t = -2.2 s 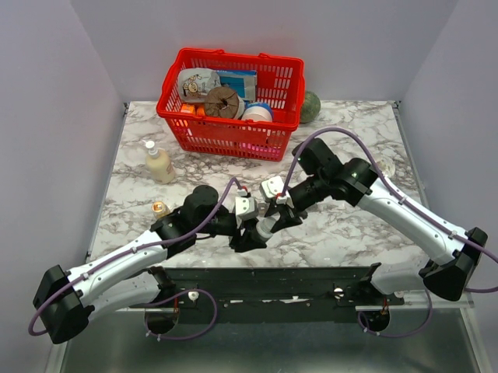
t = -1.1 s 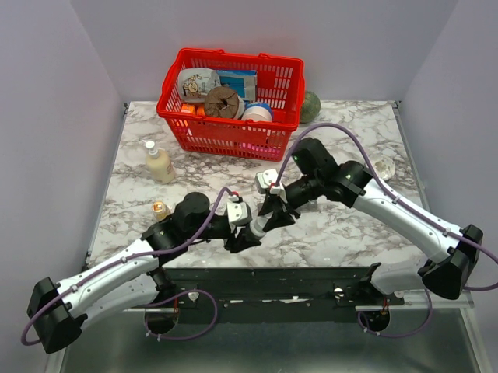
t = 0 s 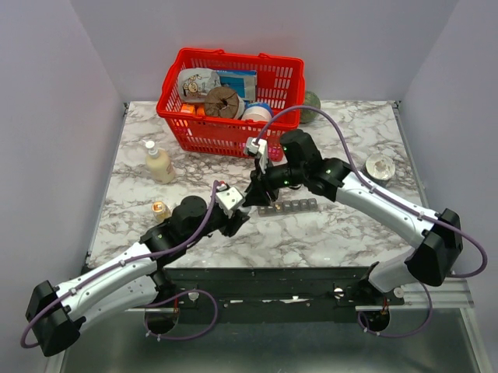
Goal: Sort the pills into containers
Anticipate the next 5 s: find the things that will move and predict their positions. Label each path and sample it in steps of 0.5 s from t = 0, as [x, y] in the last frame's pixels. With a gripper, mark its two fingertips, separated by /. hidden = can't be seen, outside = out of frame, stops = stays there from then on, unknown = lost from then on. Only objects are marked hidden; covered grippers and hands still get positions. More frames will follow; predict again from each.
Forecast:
white-capped pill bottle: [244, 208] [246, 202] [252, 215] [258, 225] [259, 225] [251, 216] [244, 199] [242, 194] [258, 224] [259, 225] [248, 208]
robot's left gripper: [241, 203]/[250, 215] [249, 199]/[257, 213] [258, 215]/[261, 231] [263, 225]/[263, 240] [263, 225]/[264, 240] [255, 215]/[259, 229] [241, 194]/[252, 206] [243, 191]/[253, 203] [264, 224]/[264, 240] [267, 228]/[266, 244] [248, 199]/[256, 212]
robot's right gripper: [242, 203]/[245, 195] [251, 205]/[252, 182] [280, 228]/[262, 197] [273, 234]/[257, 210] [267, 231]/[255, 213] [257, 220]/[251, 207] [243, 198]/[244, 187] [247, 190]/[249, 165] [277, 236]/[255, 208] [270, 234]/[258, 219] [249, 206]/[247, 193]

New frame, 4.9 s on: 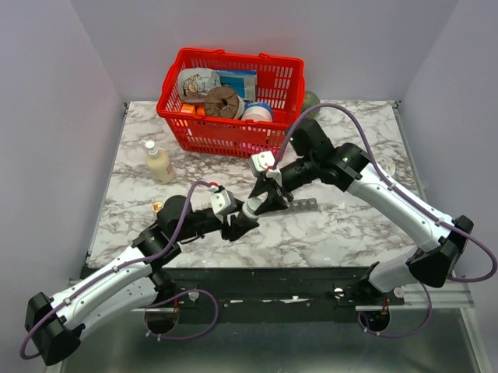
white-capped pill bottle: [250, 212] [242, 192] [256, 215] [262, 225] [254, 214] [249, 195] [256, 217] [260, 224] [255, 216] [255, 213] [256, 211]
robot's left gripper: [252, 205]/[259, 220] [241, 189]/[252, 199] [259, 209]/[263, 225] [268, 225]/[268, 240] [262, 215]/[265, 230] [249, 187]/[260, 198] [263, 215]/[264, 230] [268, 225]/[266, 241] [259, 214]/[262, 228] [252, 205]/[258, 218] [245, 194]/[257, 216]
robot's right gripper: [255, 214]/[250, 200] [241, 199]/[245, 181] [273, 223]/[256, 191] [274, 237]/[257, 215] [260, 221]/[254, 209] [245, 199]/[250, 177] [278, 218]/[262, 186] [272, 235]/[258, 214] [257, 218]/[252, 206] [253, 208]/[250, 196] [260, 207]/[259, 196]

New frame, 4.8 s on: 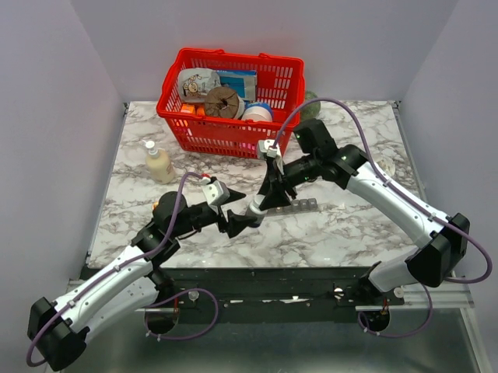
white-capped pill bottle: [255, 211] [269, 207] [319, 187] [336, 166] [338, 147] [339, 139] stops
robot's left gripper: [247, 196]/[257, 217] [240, 191]/[254, 215] [227, 190]/[244, 212] [226, 191]/[243, 213] [227, 193]/[244, 214] [231, 198]/[247, 215] [251, 206]/[253, 207] [264, 203]/[264, 203] stops
robot's right gripper: [259, 207]/[258, 196] [267, 202]/[267, 191] [328, 184]/[336, 176] [336, 164]/[344, 158] [337, 131]/[346, 128] [332, 134]/[351, 127] [287, 194]/[287, 187] [283, 174]/[284, 171] [277, 180]/[277, 177] [277, 189]/[277, 186] [278, 199]/[277, 196]

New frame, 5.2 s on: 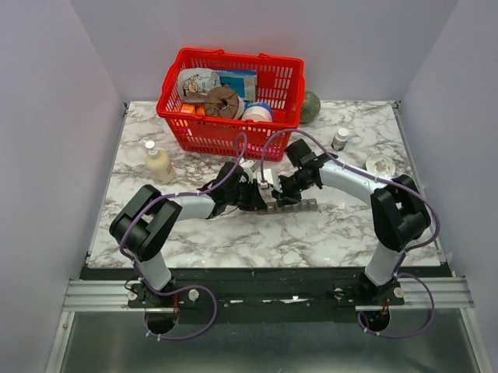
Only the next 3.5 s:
robot's left gripper: [266, 206]/[266, 206] [266, 205]/[266, 205] [266, 205]/[266, 205] [266, 204]/[266, 204] [264, 203]/[267, 203] [251, 180]/[261, 183] [200, 163]/[225, 175] [191, 169]/[217, 182]
robot's right gripper: [278, 206]/[277, 203] [277, 208]/[277, 206] [277, 205]/[277, 202] [277, 207]/[277, 204] [281, 201]/[281, 197] [296, 199]/[299, 180] [312, 183]/[325, 158] [333, 143]/[360, 131]

